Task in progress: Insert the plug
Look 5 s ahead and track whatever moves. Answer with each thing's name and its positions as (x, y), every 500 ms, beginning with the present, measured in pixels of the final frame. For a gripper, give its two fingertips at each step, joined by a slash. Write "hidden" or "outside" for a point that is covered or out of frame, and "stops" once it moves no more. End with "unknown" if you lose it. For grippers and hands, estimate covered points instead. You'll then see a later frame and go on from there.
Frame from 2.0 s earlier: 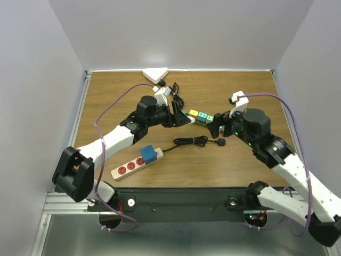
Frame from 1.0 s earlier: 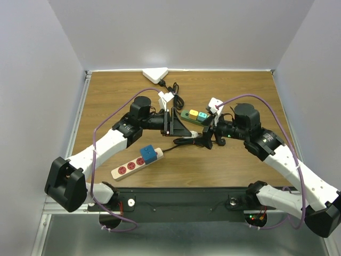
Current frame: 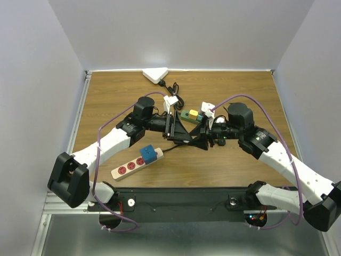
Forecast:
white plug adapter: (188, 139) (188, 139) (188, 138) (190, 136) (191, 135) (196, 127) (196, 124) (198, 124) (200, 124) (202, 124) (208, 121)
cream power strip with red sockets: (137, 164) (137, 164) (137, 164) (137, 164) (137, 164) (137, 164) (137, 164) (137, 164) (139, 163) (141, 160) (168, 146)
blue cube adapter: (148, 154) (148, 154) (148, 154) (148, 154) (148, 154) (148, 154) (148, 154) (148, 154) hidden hidden (184, 137)
bundled black cord of the cream power strip: (194, 141) (194, 141) (194, 141) (194, 141) (194, 141) (194, 141) (194, 141) (194, 141) (195, 141) (199, 140) (225, 137)
robot's left gripper: (188, 140)/(192, 139) (187, 141)/(191, 138) (186, 141)/(190, 137) (185, 135)/(190, 132) (182, 124)/(185, 126) (167, 116)/(176, 123) (139, 142)/(155, 138) (137, 157)/(152, 150) (142, 156)/(157, 150) (147, 155)/(163, 151) (175, 141)/(191, 139)
robot's right gripper: (187, 141)/(188, 133) (186, 144)/(188, 136) (185, 143)/(187, 137) (186, 137)/(188, 132) (185, 132)/(187, 130) (191, 124)/(193, 122) (193, 120)/(195, 119) (196, 121)/(197, 119) (196, 120)/(198, 119) (199, 120)/(201, 119) (205, 117)/(207, 116)

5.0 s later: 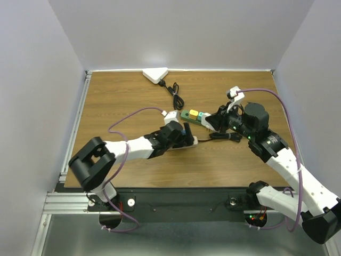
white plug adapter: (208, 121) (209, 116) (197, 117) (191, 118) (191, 118) (188, 117) (183, 114) (182, 114) stops
cream power strip with red sockets: (170, 145) (188, 143) (188, 143) (189, 141) (194, 135) stops
blue cube adapter: (184, 137) (203, 139) (203, 139) (203, 138) (204, 136) stops
bundled black cord of the cream power strip: (227, 137) (244, 138) (244, 138) (244, 139) (243, 140) stops
robot's left gripper: (179, 141)/(194, 139) (186, 133)/(202, 133) (168, 151)/(182, 148) (171, 146)/(184, 142) (177, 129)/(190, 126) (169, 126)/(182, 123) (155, 121)/(169, 118) (152, 127)/(167, 124) (151, 127)/(166, 124) (151, 129)/(165, 126) (150, 130)/(164, 127)
robot's right gripper: (205, 117)/(208, 116) (206, 111)/(209, 110) (192, 115)/(194, 113) (188, 116)/(190, 114) (188, 117)/(190, 115) (184, 114)/(186, 113) (179, 110)/(181, 108) (179, 111)/(180, 110) stops

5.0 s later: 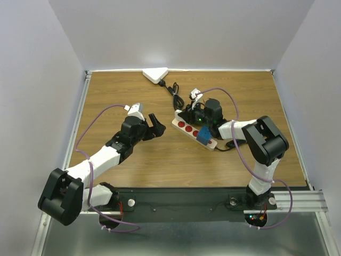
robot's left gripper: (150, 130)/(164, 127) (150, 130)/(164, 127) (150, 130)/(164, 127) (150, 130)/(165, 128) (151, 130)/(165, 128) (151, 130)/(165, 127) (151, 129)/(165, 127) (154, 133)/(167, 131) (161, 126)/(173, 123) (166, 122)/(175, 121) (166, 122)/(175, 121)
robot's right gripper: (177, 114)/(179, 112) (178, 115)/(180, 113) (180, 117)/(182, 115) (181, 118)/(182, 117) (181, 116)/(183, 114) (182, 116)/(184, 114) (182, 119)/(184, 117) (181, 120)/(183, 118) (178, 123)/(180, 121) (178, 121)/(179, 119) (180, 119)/(182, 117)

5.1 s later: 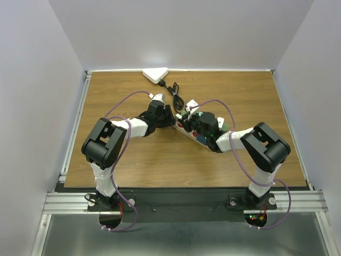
robot's left gripper: (166, 122)/(175, 121) (162, 123)/(172, 122) (166, 122)/(176, 121) (170, 122)/(177, 121) (173, 121)/(179, 120) stops
robot's right gripper: (180, 119)/(182, 117) (181, 118)/(183, 116) (181, 116)/(184, 115) (183, 115)/(185, 114) (184, 116)/(186, 115) (185, 123)/(191, 120) (184, 126)/(195, 120) (189, 120)/(202, 114) (185, 111)/(195, 105) (184, 118)/(192, 112) (183, 118)/(190, 112)

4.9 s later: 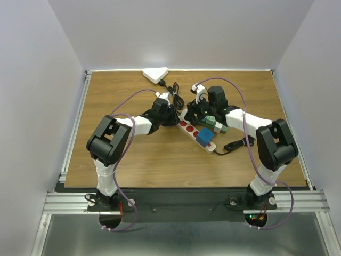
robot's left gripper: (174, 121)/(180, 121) (174, 121)/(180, 121) (174, 121)/(180, 121) (174, 121)/(180, 121) (174, 121)/(180, 121) (174, 121)/(180, 121) (174, 121)/(180, 121) (174, 121)/(180, 121) (174, 121)/(180, 121) (166, 120)/(172, 120) (157, 115)/(163, 114)
robot's right gripper: (183, 118)/(190, 112) (183, 120)/(190, 114) (183, 120)/(189, 114) (183, 123)/(189, 118) (184, 121)/(188, 118) (184, 120)/(186, 119) stops

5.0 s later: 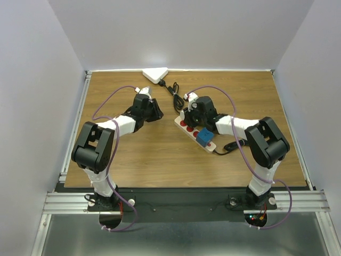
robot's right gripper: (183, 122)/(185, 120) (182, 123)/(185, 122) (183, 122)/(185, 121) (179, 126)/(187, 122) (181, 126)/(191, 122) (183, 125)/(193, 120) (182, 121)/(191, 115) (182, 119)/(189, 115) (182, 119)/(188, 115) (182, 122)/(187, 118) (183, 122)/(187, 119)

